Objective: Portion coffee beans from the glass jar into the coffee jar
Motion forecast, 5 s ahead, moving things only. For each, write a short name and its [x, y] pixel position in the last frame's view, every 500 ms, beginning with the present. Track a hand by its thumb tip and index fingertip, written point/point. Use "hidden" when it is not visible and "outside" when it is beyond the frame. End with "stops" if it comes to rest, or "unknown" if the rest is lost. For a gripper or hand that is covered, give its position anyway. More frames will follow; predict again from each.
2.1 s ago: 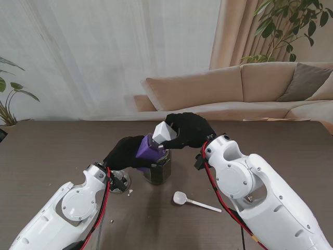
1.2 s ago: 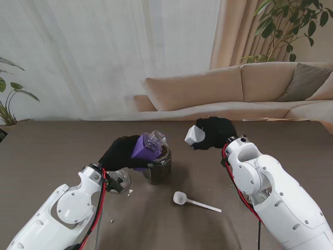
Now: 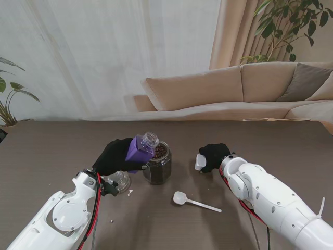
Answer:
right hand: [201, 171]/[200, 152] [200, 173]/[198, 154] [198, 170]/[199, 153] [197, 171]/[199, 156] [197, 185]/[197, 173] [193, 198]/[192, 186] [192, 206]/[191, 194] [191, 205]/[190, 195] [189, 204]/[189, 196] [188, 204]/[188, 196] [186, 203]/[187, 196]

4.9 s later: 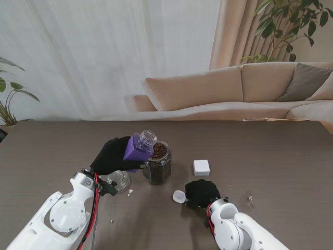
purple coffee jar: [139, 151] [139, 151] [138, 151] [137, 151] [136, 152] [135, 152] [134, 153] [134, 155] stops
white plastic scoop: [193, 200] [191, 199] [192, 199] [192, 183] [192, 167] [191, 152] [177, 142] [172, 143] [170, 141] [166, 144] [165, 146]
left hand: [145, 166]/[135, 137] [145, 166]/[135, 137] [144, 166]/[134, 138] [143, 166]/[133, 138] [142, 167]/[132, 138] [142, 167]/[131, 139] [141, 168]/[130, 140] [140, 169]/[129, 142] [139, 171]/[128, 143] stops
right hand: [186, 203]/[187, 196] [185, 202]/[186, 195] [186, 202]/[187, 195] [186, 186]/[187, 179] [186, 170]/[187, 163] [186, 155]/[187, 148] [172, 145]/[172, 138] [168, 147]/[166, 139] [167, 146]/[165, 137] [163, 149]/[160, 140] [161, 151]/[160, 142]

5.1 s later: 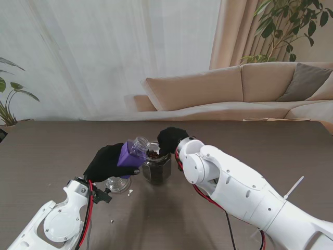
white plastic scoop: [164, 146] [166, 143] [169, 142] [173, 134] [170, 132] [164, 137] [160, 139] [158, 139] [157, 137] [155, 136] [154, 137]
right hand: [161, 152]/[160, 143] [162, 148]/[162, 140] [165, 146]/[165, 139] [168, 137]/[170, 131] [164, 135]/[166, 128] [159, 140]/[160, 133] [156, 142]/[156, 134] [153, 141]/[152, 133] [152, 140]/[151, 132] [150, 140]/[149, 132] [149, 141]/[147, 133]

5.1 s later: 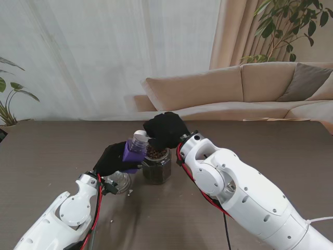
white plastic scoop: [153, 137] [158, 133] [165, 136] [166, 141] [165, 142] [165, 143] [165, 142] [168, 139] [169, 133] [166, 132] [160, 137]
right hand: [149, 141]/[147, 133] [154, 136]/[153, 128] [160, 139]/[159, 132] [162, 145]/[159, 137] [162, 147]/[159, 138] [161, 147]/[159, 138] [160, 147]/[159, 138] [163, 143]/[163, 135] [163, 136]/[164, 129] [160, 134]/[161, 127] [155, 139]/[155, 132]

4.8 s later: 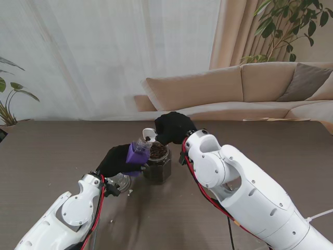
purple coffee jar: [138, 157] [138, 155] [138, 154] [137, 152] [138, 151] [135, 153] stops
white plastic scoop: [162, 136] [159, 138] [158, 137] [157, 135] [158, 135] [163, 130] [168, 135] [168, 141] [164, 145] stops
left hand: [145, 169]/[134, 145] [145, 167]/[134, 143] [145, 166]/[134, 142] [145, 164]/[134, 140] [145, 162]/[134, 139] [143, 165]/[131, 141] stops
right hand: [156, 139]/[157, 131] [153, 140]/[153, 133] [153, 139]/[152, 132] [152, 139]/[151, 131] [153, 138]/[152, 130] [158, 132]/[157, 124] [163, 138]/[161, 131] [164, 145]/[161, 136] [160, 150]/[157, 141] [160, 149]/[158, 140] [161, 148]/[158, 139]

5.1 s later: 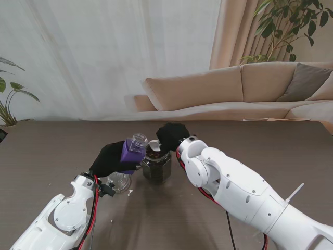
purple coffee jar: [133, 154] [133, 154] [133, 154] [133, 154] [133, 154] [134, 154] [137, 156] [140, 155] [140, 154] [139, 153] [138, 152]
white plastic scoop: [164, 143] [163, 146] [163, 146] [163, 146] [166, 143] [169, 139] [171, 131] [167, 130] [162, 135] [160, 136] [157, 135]
left hand: [140, 167]/[129, 142] [140, 167]/[129, 142] [140, 167]/[129, 142] [140, 167]/[129, 142] [140, 167]/[129, 142] [141, 166]/[130, 143] [144, 168]/[133, 144] [147, 167]/[136, 144] [148, 166]/[137, 142] [147, 166]/[136, 141] [145, 164]/[134, 140]
right hand: [161, 147]/[158, 139] [159, 151]/[157, 142] [158, 151]/[157, 142] [158, 152]/[157, 143] [162, 148]/[161, 139] [164, 143]/[164, 136] [166, 134]/[166, 127] [162, 132]/[162, 125] [156, 138]/[157, 130] [155, 139]/[154, 131] [152, 138]/[151, 130]

